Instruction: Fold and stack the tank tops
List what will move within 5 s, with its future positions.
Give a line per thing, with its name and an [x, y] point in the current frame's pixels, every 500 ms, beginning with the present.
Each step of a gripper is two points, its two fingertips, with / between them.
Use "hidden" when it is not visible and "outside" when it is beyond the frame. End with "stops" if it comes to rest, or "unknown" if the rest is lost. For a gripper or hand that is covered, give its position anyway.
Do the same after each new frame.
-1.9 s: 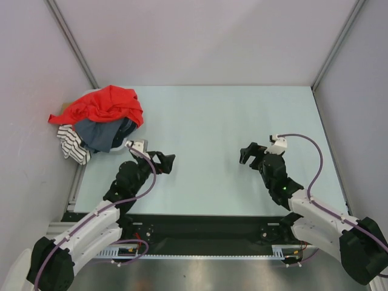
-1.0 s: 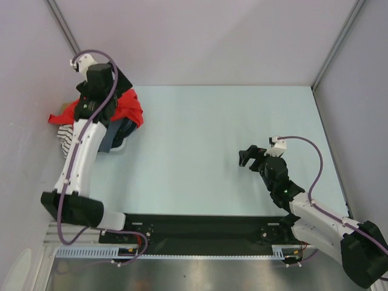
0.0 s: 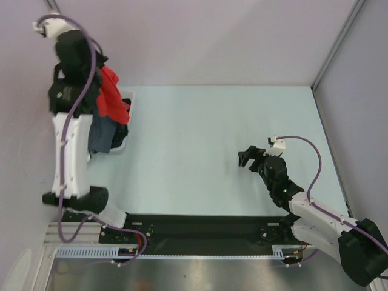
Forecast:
red tank top: [97, 94] [64, 142] [189, 165] [205, 162] [209, 162] stops
blue-grey tank top: [97, 129] [124, 177] [122, 184] [122, 184] [122, 184] [123, 182] [129, 163] [119, 135] [102, 145] [108, 158] [106, 158]
robot's left gripper: [89, 51]/[89, 51] [16, 27]/[16, 27] [218, 107]/[227, 106] [171, 121]/[194, 118] [128, 179]/[146, 167] [135, 182]/[136, 181] [145, 167]/[145, 167] [70, 72]/[70, 72] [55, 106]/[68, 83] [128, 119]/[148, 109] [162, 160]/[181, 161]

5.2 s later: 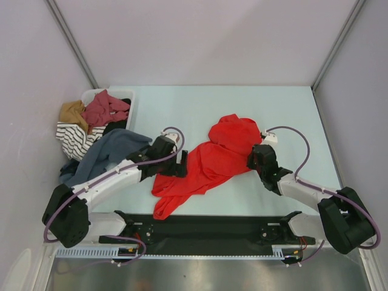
red tank top: [209, 162] [209, 162] [209, 162] [208, 162] [206, 161] [197, 158] [179, 175] [178, 175] [178, 175] [189, 164] [194, 133]
robot's left gripper: [167, 170]/[186, 172] [190, 178]/[208, 186] [203, 188]/[208, 190] [179, 165]/[179, 165] [164, 161]/[164, 161] [131, 121]/[131, 121] [130, 134]/[130, 134] [130, 136]/[130, 136] [132, 136]/[132, 136] [130, 119]/[130, 119] [112, 81]/[112, 81]
robot's right gripper: [249, 156]/[250, 157] [254, 152]/[256, 153] [249, 151]/[260, 154] [244, 155]/[259, 159] [255, 151]/[255, 151] [235, 112]/[235, 112] [224, 137]/[238, 136] [220, 182]/[231, 181] [223, 191]/[227, 191] [248, 128]/[248, 128] [277, 85]/[277, 85]

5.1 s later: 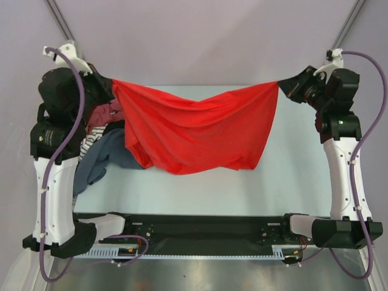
red tank top: [194, 129] [183, 133] [214, 160] [222, 164] [224, 155] stops
robot's left gripper: [110, 80]/[110, 80] [74, 92]/[74, 92] [133, 67]/[133, 67] [165, 95]/[165, 95] [159, 94]/[173, 88] [175, 137]/[191, 135] [168, 149]/[184, 147] [169, 148]/[184, 147] [175, 158]/[188, 158] [179, 165]/[189, 165] [184, 163]/[184, 163]
robot's right gripper: [278, 82]/[278, 82] [315, 85]/[315, 85] [305, 55]/[305, 55] [277, 83]/[277, 83] [270, 89]/[278, 96] [275, 136]/[284, 143] [280, 153]/[288, 159] [283, 157]/[283, 157] [288, 153]/[288, 153] stops

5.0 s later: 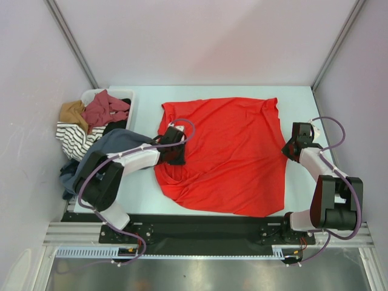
red tank top: [225, 155] [225, 155] [224, 146] [215, 125] [200, 121] [216, 141] [216, 114] [208, 83] [216, 100] [223, 127] [224, 142]
robot's left gripper: [184, 163]/[184, 163] [182, 154]/[182, 154] [176, 129]/[176, 129] [148, 72]/[148, 72] [66, 85]/[66, 85] [83, 31]/[83, 31] [134, 19]/[134, 19] [100, 18]/[100, 18] [63, 18]/[63, 18] [155, 47]/[155, 47] [177, 74]/[177, 74]
robot's right gripper: [287, 153]/[287, 153] [289, 151]/[289, 151] [296, 132]/[296, 132] [309, 78]/[309, 78] [379, 101]/[379, 101] [386, 47]/[386, 47] [324, 15]/[324, 15] [374, 8]/[374, 8] outside [322, 38]/[322, 38] [299, 65]/[299, 65]

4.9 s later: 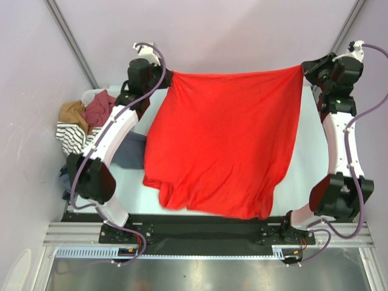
red tank top: [224, 141] [224, 144] [223, 145] [222, 151] [222, 153] stops
robot's left gripper: [172, 73]/[172, 73] [183, 77]/[183, 77] [182, 85]/[182, 85] [186, 96]/[186, 96] [183, 114]/[183, 114] [181, 124]/[181, 124] [179, 127]/[179, 127] [175, 133]/[186, 130] [163, 114]/[177, 109] [158, 116]/[173, 110] [153, 118]/[167, 112]
robot's right gripper: [304, 63]/[304, 63] [284, 75]/[284, 75] [280, 86]/[280, 86] [285, 95]/[285, 95] [284, 112]/[284, 112] [284, 127]/[284, 127] [285, 132]/[285, 132] [283, 133]/[289, 139] [282, 108]/[293, 116] [277, 115]/[285, 120] [288, 119]/[288, 119]

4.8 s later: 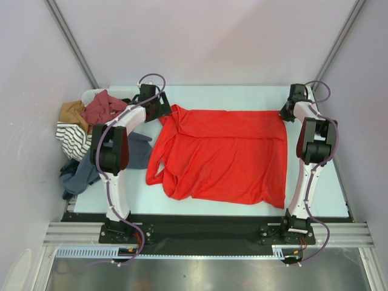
red tank top: [222, 156] [223, 155] [223, 154] [222, 150] [222, 145] stops
blue-grey tank top: [106, 158] [106, 158] [106, 158] [106, 158] [106, 158] [106, 158] [106, 158] [106, 158] [105, 159] [99, 154] [85, 141]
robot's left gripper: [154, 118]/[170, 112] [157, 118]/[167, 113] [161, 115]/[161, 115] [145, 100]/[145, 100] [144, 99]/[144, 99] [139, 105]/[152, 99] [143, 114]/[161, 108] [124, 158]/[142, 147] [127, 156]/[127, 156] [111, 135]/[111, 135] [73, 101]/[87, 81]
robot's right gripper: [284, 119]/[284, 119] [290, 120]/[290, 120] [292, 120]/[292, 120] [295, 116]/[295, 116] [294, 105]/[294, 105] [287, 104]/[296, 112] [283, 115]/[293, 124] [269, 127]/[281, 135] [266, 130]/[279, 138] [263, 131]/[275, 138] [263, 131]/[276, 139]

